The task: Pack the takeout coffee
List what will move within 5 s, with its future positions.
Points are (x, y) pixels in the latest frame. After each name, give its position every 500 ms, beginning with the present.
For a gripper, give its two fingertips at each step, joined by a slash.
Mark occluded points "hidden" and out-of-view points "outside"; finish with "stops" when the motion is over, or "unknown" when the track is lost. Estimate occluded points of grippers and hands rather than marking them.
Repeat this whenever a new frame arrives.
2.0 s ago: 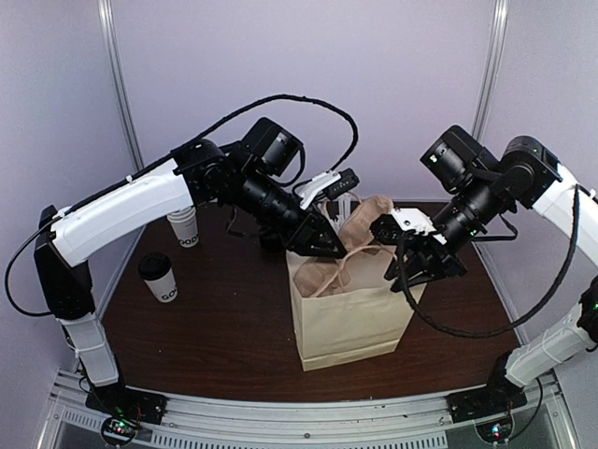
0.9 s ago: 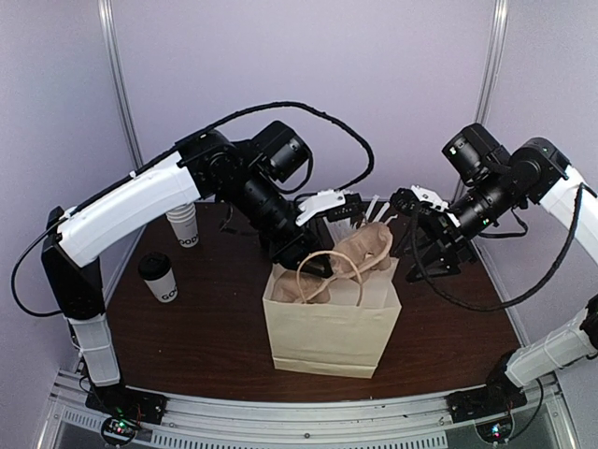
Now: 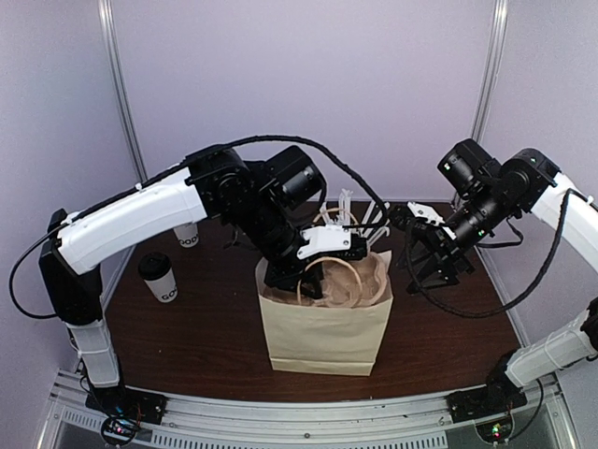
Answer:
cream paper bag with handles: (324, 317) (319, 316) (313, 314) (307, 314) (300, 317) (298, 317) (296, 317) (292, 318) (289, 319) (286, 318) (282, 318)
brown pulp cup carrier: (329, 285) (324, 286) (316, 285) (311, 281) (303, 282) (298, 281) (294, 280) (290, 286) (287, 290) (284, 285) (278, 282)
robot's left gripper: (319, 285)/(318, 297) (317, 284)/(316, 297) (307, 284)/(307, 297) (301, 272)/(302, 286) (293, 278)/(295, 292) (290, 276)/(293, 289) (285, 275)/(288, 288) (278, 283)/(282, 296) (279, 292)/(283, 304) (275, 286)/(279, 298) (267, 273)/(272, 285)
robot's right gripper: (408, 291)/(398, 269) (405, 271)/(396, 248) (389, 269)/(382, 247) (379, 270)/(375, 245) (364, 280)/(363, 257) (355, 284)/(357, 263) (353, 274)/(360, 258) (358, 264)/(367, 252) (360, 263)/(367, 248) (347, 268)/(352, 254) (337, 273)/(342, 261)

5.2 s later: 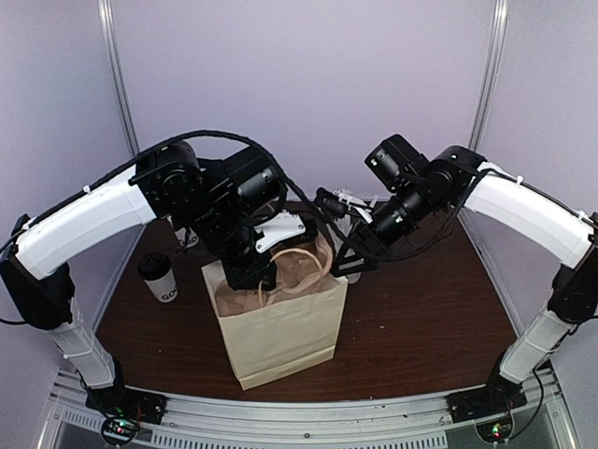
cream paper bag with handles: (279, 319) (280, 318) (280, 315) (277, 310) (274, 311) (273, 312) (271, 314) (268, 321) (267, 326) stops
brown pulp cup carrier: (276, 283) (276, 281) (278, 285) (278, 291) (277, 290) (276, 291) (276, 294) (273, 303) (271, 313) (271, 329) (273, 337)
robot's left gripper: (266, 275)/(271, 287) (266, 274)/(272, 286) (269, 288)/(275, 299) (269, 289)/(275, 300) (268, 288)/(273, 299) (267, 289)/(272, 300) (267, 288)/(273, 299) (262, 294)/(267, 305) (261, 309)/(266, 320) (262, 324)/(267, 334) (263, 331)/(268, 341)
robot's right gripper: (333, 274)/(338, 263) (332, 255)/(333, 254) (335, 249)/(335, 249) (334, 252)/(337, 249) (365, 235)/(365, 222) (364, 281)/(347, 256) (328, 285)/(324, 278) (339, 310)/(339, 310) (330, 313)/(330, 313) (325, 320)/(325, 320) (322, 321)/(321, 321)

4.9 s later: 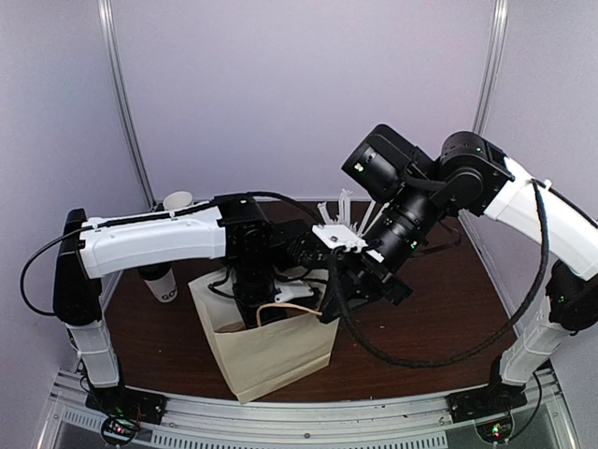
cream paper bag with handles: (267, 329) (270, 324) (276, 316) (277, 309) (276, 305) (276, 304) (291, 274) (301, 246) (305, 251) (307, 258) (310, 288)
robot's left gripper: (263, 331)/(268, 341) (262, 334)/(267, 344) (264, 311)/(275, 331) (271, 284)/(282, 308) (217, 221)/(240, 248) (246, 239)/(255, 249) (269, 223)/(269, 223) (281, 187)/(281, 188) (283, 196)/(283, 196) (285, 199)/(285, 199) (284, 213)/(291, 218)
robot's right gripper: (322, 321)/(321, 321) (320, 322)/(320, 322) (319, 320)/(319, 320) (315, 313)/(315, 313) (304, 307)/(304, 307) (302, 304)/(302, 304) (303, 246)/(303, 246) (311, 203)/(311, 203) (311, 205)/(311, 205) (311, 209)/(311, 208) (322, 236)/(314, 215)

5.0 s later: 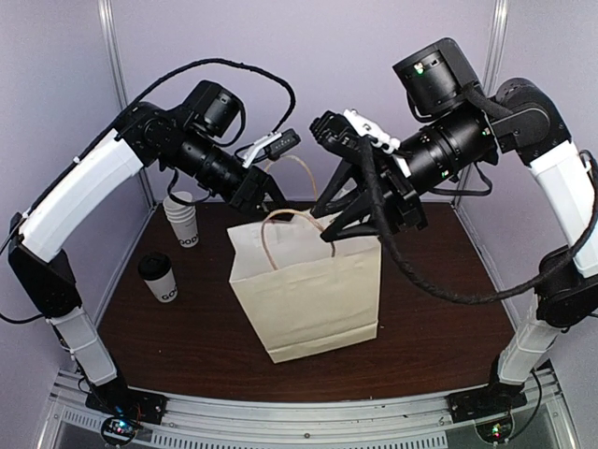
cream paper bag with handles: (308, 286) (328, 311) (328, 311) (328, 310) (337, 299) (327, 291) (322, 326) (321, 333) (312, 320) (295, 298) (301, 331)
brown pulp cup carrier: hidden hidden hidden hidden hidden hidden hidden hidden hidden (290, 311) (301, 339)
robot's left gripper: (284, 213)/(291, 218) (278, 214)/(301, 233) (305, 244)/(312, 257) (316, 255)/(317, 256) (312, 226)/(312, 226) (301, 214)/(301, 215) (289, 232)/(302, 258) (290, 238)/(299, 262) (302, 265)/(302, 265) (282, 252)/(282, 253) (285, 292)/(285, 293)
robot's right gripper: (322, 236)/(314, 215) (371, 200)/(362, 160) (391, 230)/(384, 205) (353, 276)/(347, 264) (352, 184)/(352, 184) (342, 175)/(342, 175) (367, 232)/(345, 200) (410, 211)/(397, 183) (405, 206)/(399, 184) (401, 206)/(397, 186) (397, 206)/(394, 187)

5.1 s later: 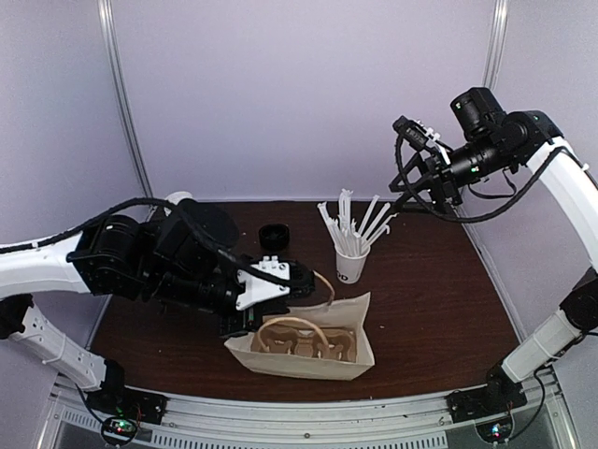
cream paper bag with handles: (303, 340) (305, 340) (296, 311) (302, 322) (310, 292) (309, 290) (305, 277) stops
brown pulp cup carrier: (304, 347) (306, 346) (292, 311) (293, 309) (300, 307) (303, 306) hidden hidden hidden hidden hidden
robot's left gripper: (286, 309)/(286, 309) (295, 305)/(295, 306) (285, 285)/(285, 286) (284, 280)/(284, 281) (287, 260)/(287, 260) (282, 238)/(290, 254) (236, 200)/(261, 235) (135, 243)/(169, 247) (142, 253)/(172, 256) (140, 256)/(169, 260) (141, 258)/(168, 261)
robot's right gripper: (395, 207)/(392, 189) (394, 208)/(390, 190) (393, 216)/(390, 198) (393, 215)/(390, 197) (396, 216)/(394, 197) (393, 216)/(391, 198) (390, 216)/(388, 198) (391, 216)/(387, 199) (396, 220)/(391, 202) stops

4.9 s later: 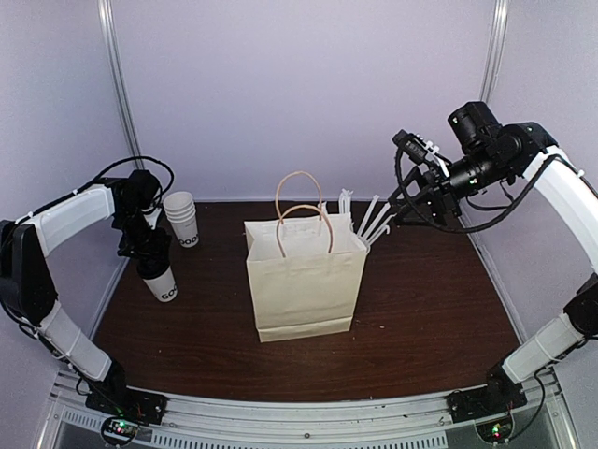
robot's left gripper: (141, 258)/(167, 261) (140, 258)/(169, 261) (141, 260)/(170, 262) (139, 256)/(169, 258) (143, 258)/(170, 260) (144, 258)/(168, 259) (140, 257)/(172, 261) (143, 244)/(174, 246) (148, 254)/(179, 257) (141, 254)/(173, 257) (138, 258)/(169, 259)

